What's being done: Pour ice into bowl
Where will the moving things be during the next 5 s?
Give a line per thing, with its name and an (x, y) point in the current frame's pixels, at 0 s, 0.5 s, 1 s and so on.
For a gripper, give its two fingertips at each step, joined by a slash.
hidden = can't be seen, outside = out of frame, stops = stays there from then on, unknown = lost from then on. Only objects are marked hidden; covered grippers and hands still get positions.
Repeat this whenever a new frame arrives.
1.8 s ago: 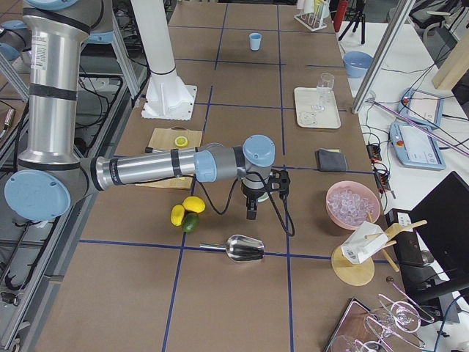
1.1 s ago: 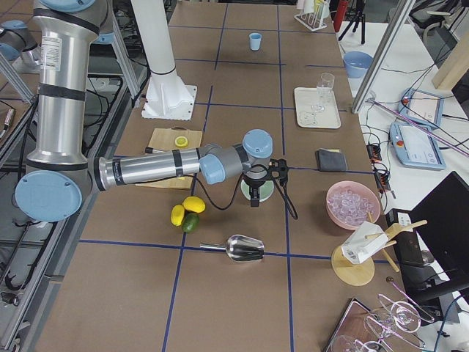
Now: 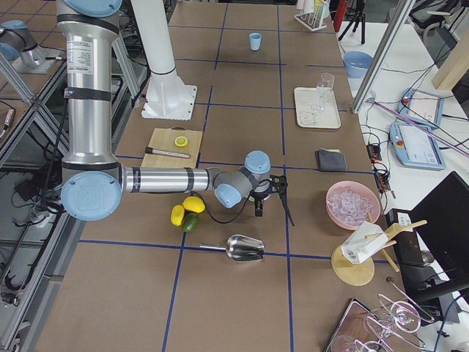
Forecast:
pale green bowl: (257, 188) (260, 178) (262, 167) (266, 149) (266, 126) (257, 105) (250, 88) stops
robot's left gripper: outside outside outside outside outside outside outside/(270, 1) outside/(270, 4) (269, 6)/(265, 12) (258, 10)/(257, 14) (252, 15)/(251, 21)
robot's right gripper: (260, 195)/(259, 213) (257, 200)/(257, 205) (256, 184)/(256, 185) (264, 146)/(264, 147) (254, 107)/(254, 108) (249, 93)/(249, 94) (247, 96)/(247, 97) (247, 93)/(245, 99) (257, 84)/(253, 97) (259, 90)/(256, 103) (259, 90)/(256, 104)

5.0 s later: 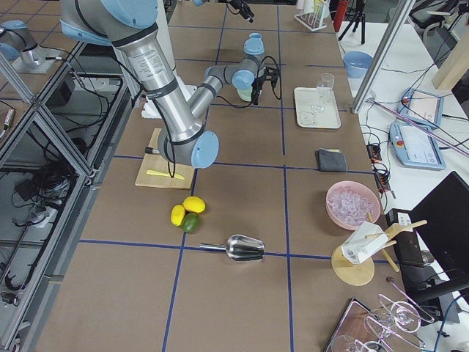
robot's left gripper: (253, 15)/(252, 20) (248, 23)/(247, 29) (245, 30)/(245, 37) (247, 33)/(247, 41) (247, 38)/(248, 46) (250, 37)/(251, 45) (253, 36)/(254, 44) (255, 36)/(256, 44) (257, 38)/(258, 46) (260, 38)/(261, 44) (264, 37)/(263, 43)
robot's right gripper: (259, 90)/(256, 104) (264, 90)/(260, 104) (274, 102)/(269, 118) (278, 107)/(274, 123) stops

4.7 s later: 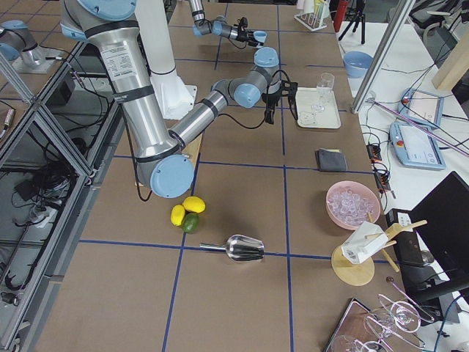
light blue cup: (259, 39) (262, 42) (264, 45) (262, 51) (258, 59) (254, 66) (254, 68) stops
robot's left gripper: (261, 38)/(262, 43) (265, 38)/(264, 44) (269, 43)/(267, 50) (269, 50)/(266, 59) (263, 60)/(259, 71) (262, 62)/(258, 74) (263, 61)/(259, 72) (263, 63)/(259, 71) (262, 65)/(258, 71) stops
robot's right gripper: (275, 107)/(271, 123) (276, 108)/(271, 125) (277, 112)/(272, 128) (276, 118)/(271, 134) stops

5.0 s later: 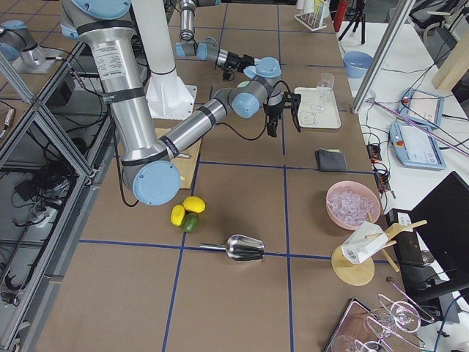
light blue cup: (251, 70) (252, 62) (253, 53) (253, 45) (252, 38) (251, 34) (251, 35) stops
robot's left gripper: (260, 65)/(256, 70) (261, 55)/(257, 65) (260, 45)/(258, 56) (259, 44)/(257, 54) (257, 39)/(256, 46) (254, 33)/(253, 38) (254, 34)/(253, 40) stops

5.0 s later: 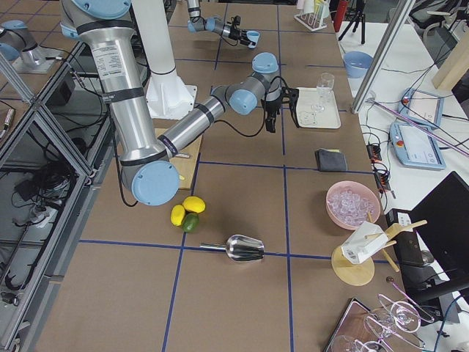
robot's left gripper: (254, 38)/(254, 43) (254, 39)/(254, 44) (253, 38)/(253, 44) (253, 37)/(252, 44) (251, 40)/(250, 47) (249, 38)/(247, 45) (245, 40)/(243, 47) (240, 35)/(237, 42) (236, 28)/(232, 35) (248, 14)/(243, 22) (261, 11)/(255, 19)
robot's right gripper: (277, 115)/(273, 132) (277, 115)/(273, 132) (277, 115)/(273, 132) (277, 114)/(273, 131) (277, 114)/(273, 130) (277, 113)/(273, 130) (276, 111)/(271, 128) (274, 109)/(270, 126) (273, 110)/(268, 126) (265, 106)/(261, 122) (248, 96)/(243, 110)

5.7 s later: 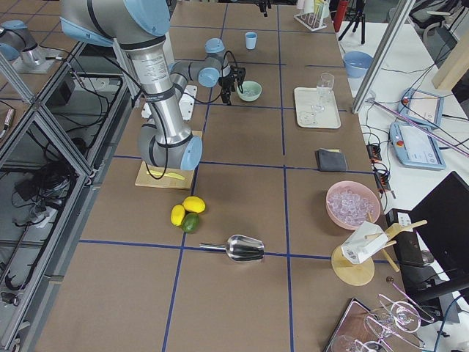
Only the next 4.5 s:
pale green bowl: (249, 91) (249, 91) (249, 91) (249, 91) (248, 91) (251, 107) (255, 126) (258, 144) (253, 161) (248, 177)
robot's right gripper: (235, 91)/(231, 104) (245, 90)/(244, 102) (245, 95)/(246, 106) (247, 96)/(247, 104) (247, 100)/(247, 101) (249, 100)/(249, 101) (254, 122)/(254, 123) (254, 158)/(254, 158) (246, 183)/(246, 184) (243, 191)/(242, 192)

